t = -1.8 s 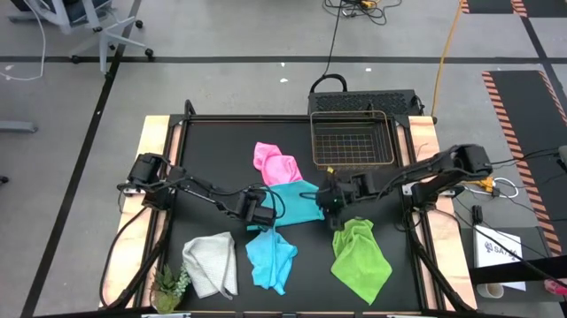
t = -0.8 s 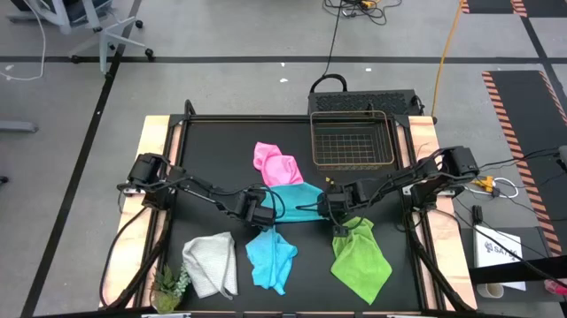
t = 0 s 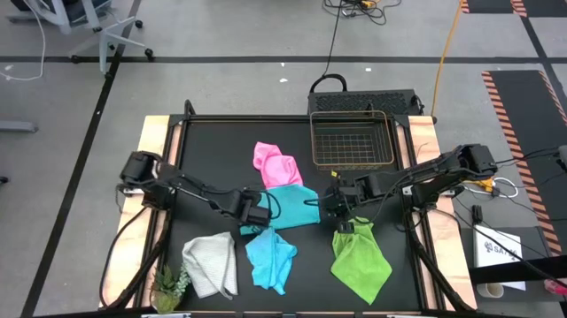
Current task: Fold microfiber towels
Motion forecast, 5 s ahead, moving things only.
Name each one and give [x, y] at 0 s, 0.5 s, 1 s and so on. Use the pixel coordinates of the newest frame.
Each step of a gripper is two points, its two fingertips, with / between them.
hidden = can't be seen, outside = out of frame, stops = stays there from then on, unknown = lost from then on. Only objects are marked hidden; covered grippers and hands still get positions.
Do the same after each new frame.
pink microfiber towel: [276, 166] [276, 166] [276, 166] [277, 167] [270, 167] [247, 163] [246, 163] [237, 160] [222, 156] stops
robot's left gripper: [246, 211]/[250, 215] [247, 207]/[251, 211] [269, 178]/[273, 182] [267, 161]/[270, 164] [257, 162]/[261, 165] [223, 150]/[227, 153] [253, 146]/[257, 149] [254, 160]/[259, 163] [228, 151]/[233, 154] [247, 174]/[251, 178] [246, 200]/[250, 204]
robot's right gripper: [328, 213]/[328, 213] [313, 208]/[313, 208] [308, 202]/[308, 202] [307, 199]/[307, 199] [307, 192]/[307, 192] stops

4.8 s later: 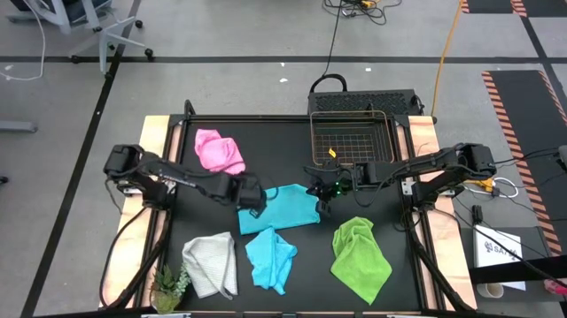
teal microfiber towel: [278, 208] [278, 208] [278, 208] [278, 208] [278, 208] [278, 208] [279, 201] [283, 198] stops
robot's left gripper: [247, 193]/[251, 196] [248, 211]/[252, 215] [250, 211]/[254, 214] [250, 210]/[254, 214] [250, 209]/[254, 213] [241, 209]/[245, 213] [242, 192]/[246, 195] [251, 192]/[255, 195] [251, 197]/[255, 201] stops
robot's right gripper: [306, 193]/[306, 193] [307, 193]/[307, 193] [308, 193]/[308, 193] [308, 193]/[308, 193] [308, 193]/[308, 193] [308, 193]/[308, 193] [307, 193]/[307, 193] [310, 199]/[310, 199] [323, 208]/[323, 207] [323, 203]/[325, 198] [322, 205]/[324, 200]

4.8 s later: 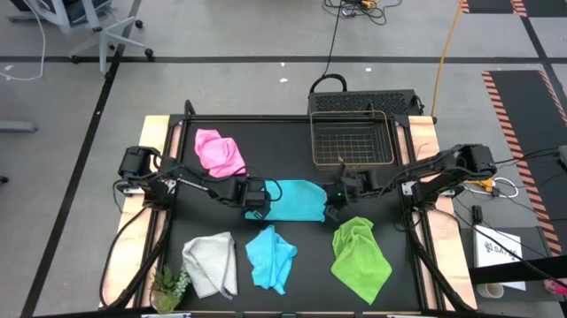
teal microfiber towel: [286, 200] [287, 200] [288, 201] [288, 201] [289, 201] [294, 201] [296, 199] [298, 199] [295, 198] [291, 197] [286, 196]
robot's left gripper: [251, 197]/[255, 201] [253, 197]/[257, 201] [254, 197]/[258, 201] [254, 197]/[258, 201] [255, 197]/[259, 201] [263, 194]/[266, 198] [264, 198]/[268, 202] [275, 200]/[278, 204] [278, 197]/[281, 200] [272, 189]/[276, 193] [264, 191]/[268, 195]
robot's right gripper: [324, 205]/[326, 200] [323, 205]/[326, 201] [321, 203]/[324, 199] [318, 202]/[321, 199] [319, 202]/[319, 202] [327, 201]/[327, 201] [324, 197]/[324, 197] [323, 195]/[323, 195] [316, 190]/[316, 190] [319, 192]/[319, 192] [300, 195]/[300, 195]

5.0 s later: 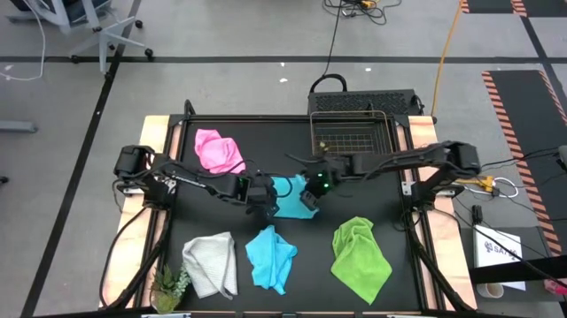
teal microfiber towel: [286, 196] [278, 196] [273, 195] stops
robot's left gripper: [264, 191]/[268, 195] [256, 193]/[256, 194] [255, 193]/[256, 194] [255, 193]/[256, 194] [254, 190]/[255, 191] [256, 188]/[258, 188] [261, 187]/[263, 188] [260, 193]/[267, 198] [261, 192]/[268, 197] [268, 194]/[276, 198] [263, 188]/[271, 192]
robot's right gripper: [300, 195]/[300, 195] [278, 193]/[278, 193] [271, 196]/[272, 193] [266, 195]/[268, 188] [277, 203]/[278, 196] [280, 203]/[282, 196] [283, 205]/[284, 198] [288, 202]/[289, 195] [287, 201]/[287, 201] [289, 201]/[289, 201] [285, 206]/[285, 206]

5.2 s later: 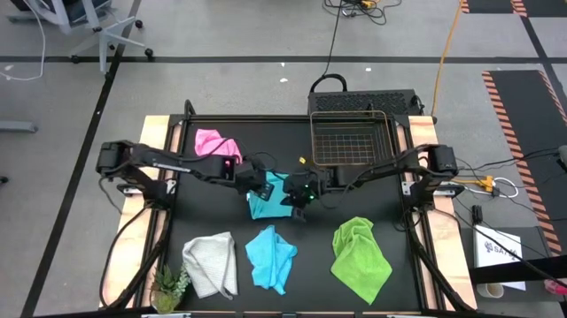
robot's left gripper: [257, 183]/[264, 187] [241, 181]/[249, 185] [242, 181]/[250, 186] [251, 180]/[258, 185] [267, 190]/[274, 195] [276, 193]/[283, 197] [278, 192]/[279, 193] [283, 200]/[283, 200] [273, 201]/[274, 201] [251, 201]/[251, 201] [269, 192]/[269, 192]
robot's right gripper: [280, 203]/[280, 203] [278, 211]/[278, 211] [291, 213]/[291, 213] [292, 204]/[292, 204] [291, 195]/[291, 195] stops

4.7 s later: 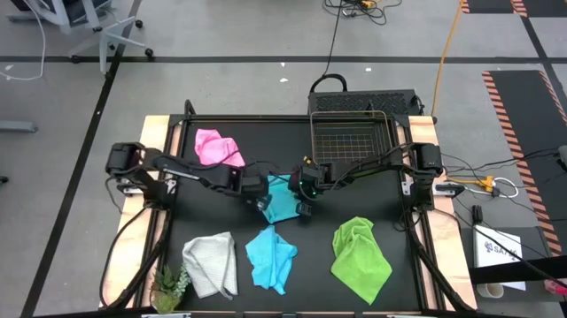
robot's left gripper: [256, 194]/[256, 194] [271, 198]/[271, 198] [256, 200]/[256, 200] [279, 212]/[279, 212] [271, 230]/[271, 230] [271, 214]/[271, 214] [277, 218]/[277, 219] [274, 218]/[274, 218] [274, 218]/[274, 218] [272, 219]/[272, 219] [252, 227]/[252, 227]
robot's right gripper: [294, 198]/[294, 198] [294, 197]/[294, 197] [295, 197]/[295, 197] [294, 197]/[294, 197] [295, 197]/[295, 197] [295, 198]/[295, 198] [294, 197]/[294, 197] [292, 200]/[292, 200] [293, 217]/[293, 217] stops

